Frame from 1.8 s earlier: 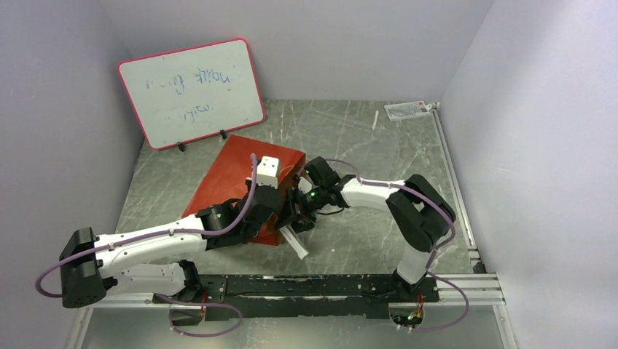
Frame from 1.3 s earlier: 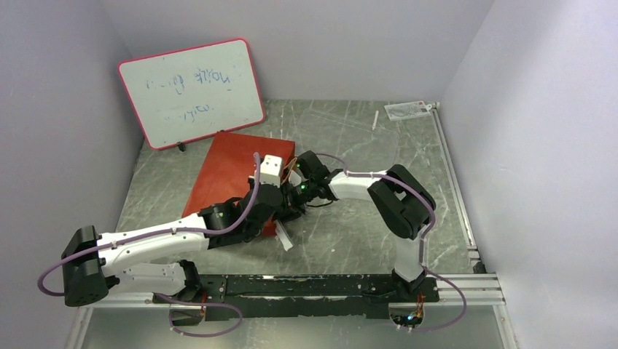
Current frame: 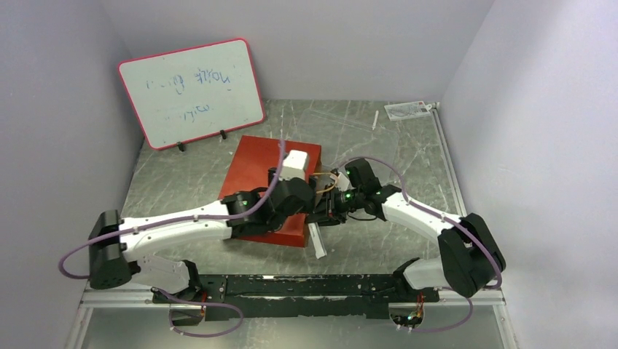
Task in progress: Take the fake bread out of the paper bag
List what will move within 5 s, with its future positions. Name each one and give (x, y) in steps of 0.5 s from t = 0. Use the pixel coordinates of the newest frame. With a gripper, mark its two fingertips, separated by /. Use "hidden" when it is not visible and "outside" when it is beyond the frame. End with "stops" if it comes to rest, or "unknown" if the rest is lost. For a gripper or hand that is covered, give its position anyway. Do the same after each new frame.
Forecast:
red paper bag: (271, 191) (271, 191) (271, 191) (271, 191) (272, 191) (272, 188) (267, 183) (262, 183) (255, 180) (245, 176) (241, 175)
fake croissant: hidden hidden hidden hidden hidden hidden hidden (298, 171) (302, 166) (309, 157) (312, 143)
metal tongs: (310, 213) (311, 214) (311, 212) (311, 212) (311, 212) (311, 212) (311, 212) (312, 211) (318, 211) (324, 207) (321, 190)
robot's left gripper: (290, 188)/(312, 193) (303, 191)/(325, 199) (297, 192)/(319, 198) (291, 191)/(312, 195) (290, 195)/(311, 200) (295, 195)/(295, 195) (283, 186)/(283, 186) (270, 189)/(270, 189) (259, 185)/(259, 185) (247, 178)/(247, 178) (244, 179)/(244, 179)
robot's right gripper: (307, 222)/(309, 224) (309, 223)/(311, 225) (309, 221)/(311, 223) (309, 221)/(311, 222) (309, 222)/(311, 224) (308, 222)/(310, 224) (308, 222)/(310, 224) (310, 220)/(312, 221) (316, 221)/(318, 222) (322, 216)/(325, 217) (316, 196)/(318, 198)

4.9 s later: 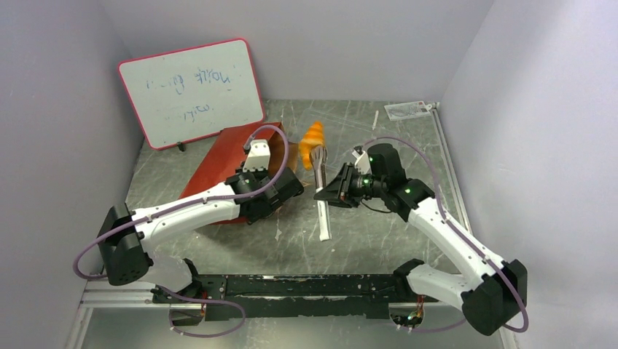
red paper bag: (241, 174) (241, 178) (241, 179) (240, 179) (240, 179) (240, 179) (240, 179) (240, 182) (240, 187) (238, 191) (237, 194)
fake croissant: (312, 144) (314, 134) (311, 126) (307, 127) (304, 134) stops
metal tongs: (322, 192) (317, 174) (311, 159) (309, 160) (310, 166) (314, 169) (320, 166) (327, 167) (334, 171) (324, 194) (305, 223)
robot's left gripper: (244, 178)/(244, 178) (242, 179)/(242, 179) (237, 178)/(237, 178) (237, 178)/(237, 178) (237, 178)/(237, 178) (237, 178)/(237, 178) (237, 179)/(237, 179) (237, 181)/(237, 181) (241, 188)/(241, 188) (239, 197)/(239, 197) (238, 196)/(238, 196)
robot's right gripper: (317, 198)/(319, 200) (314, 171)/(316, 174) (306, 160)/(308, 162) (304, 161)/(307, 166) (305, 169)/(309, 175) (309, 172)/(313, 179) (316, 170)/(320, 177) (321, 162)/(324, 169) (330, 167)/(333, 173) (321, 201)/(324, 205) (303, 231)/(307, 233)

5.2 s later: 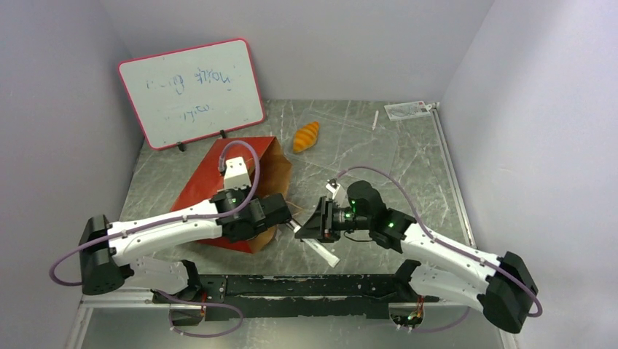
metal tongs: (297, 227) (279, 223) (262, 220) (259, 215) (256, 209) (257, 204) (260, 199) (267, 198) (273, 198) (279, 198) (280, 197)
robot's right gripper: (296, 235)/(301, 238) (275, 232)/(281, 237) (261, 224)/(268, 229) (258, 225)/(265, 230) (251, 220)/(258, 225) (251, 211)/(257, 217) (252, 209)/(258, 214) (268, 196)/(272, 199) (271, 202)/(275, 205) (280, 201)/(285, 204) (276, 200)/(283, 204)

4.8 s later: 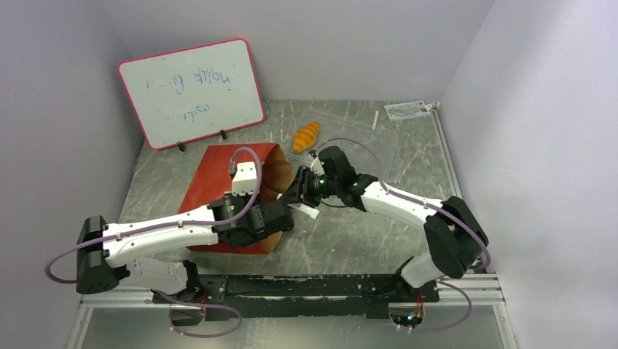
red paper bag: (238, 199) (238, 198) (236, 198) (229, 202) (228, 201) (232, 198) (237, 193) (238, 192) (234, 191) (230, 191) (224, 189)
fake baguette: hidden hidden hidden hidden hidden hidden (258, 182) (263, 184) (274, 180) (285, 176) (300, 184)
metal tongs: (283, 198) (275, 197) (267, 194) (257, 197) (261, 198) (274, 198) (291, 197) (302, 198) (311, 194) (321, 188) (322, 172)
robot's left gripper: (246, 200)/(246, 200) (253, 199)/(253, 199) (252, 201)/(252, 201) (247, 203)/(247, 203) (245, 204)/(245, 204) (239, 197)/(239, 197) (240, 199)/(240, 199) (241, 203)/(241, 203) (238, 206)/(238, 206) (234, 199)/(234, 199) (229, 192)/(229, 192)
robot's right gripper: (279, 202)/(285, 205) (271, 205)/(278, 208) (260, 201)/(267, 205) (250, 201)/(257, 205) (241, 208)/(243, 208) (265, 203)/(268, 205) (288, 198)/(291, 200) (299, 202)/(302, 204) (308, 202)/(312, 204) (316, 191)/(320, 194) (317, 173)/(320, 176)

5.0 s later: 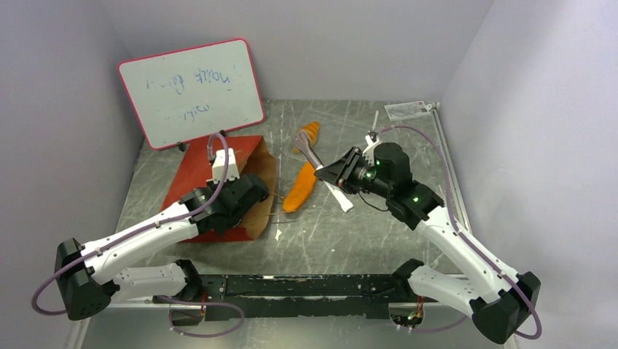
red paper bag: (223, 189) (224, 187) (230, 186) (235, 184) (238, 184) stops
fake baguette: (301, 185) (300, 189) (302, 184) (303, 184) (302, 182) (303, 177) (316, 144) (328, 131) (326, 137) stops
metal tongs: (323, 171) (331, 189) (331, 214) (328, 215) (321, 210) (318, 206) (325, 182) (334, 158) (333, 156) stops
robot's left gripper: (230, 191)/(230, 191) (241, 188)/(241, 188) (248, 187)/(248, 187) (252, 186)/(252, 186) (255, 188)/(255, 188) (255, 188)/(255, 188) (251, 191)/(251, 191) stops
robot's right gripper: (317, 173)/(320, 176) (324, 190)/(329, 194) (327, 216)/(334, 222) (323, 218)/(332, 224) (315, 213)/(323, 219) (316, 212)/(317, 214) (323, 187)/(326, 189) (330, 157)/(335, 161) (329, 157)/(335, 160) (327, 153)/(335, 157) (325, 153)/(335, 158)

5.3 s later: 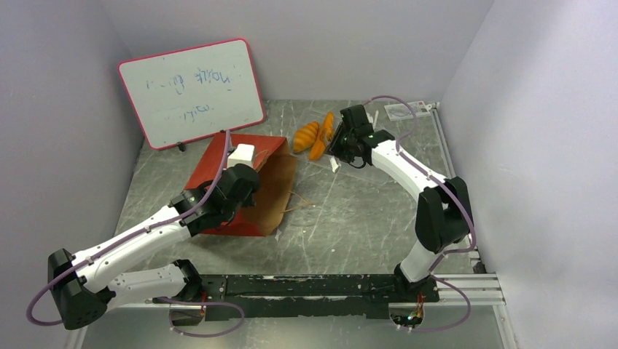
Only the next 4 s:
fake baguette: (323, 136) (334, 132) (334, 131) (323, 133) hidden (322, 131) stops
metal tongs: (331, 151) (339, 146) (336, 146) (321, 153) (319, 155) (320, 152) (319, 147) (323, 148) (328, 150)
robot's right gripper: (326, 152)/(334, 156) (335, 152)/(342, 155) (326, 144)/(334, 145) (318, 153)/(326, 154) (316, 153)/(324, 154) (315, 150)/(325, 152) (312, 148)/(323, 150) (312, 141)/(322, 144) (320, 148)/(329, 151)

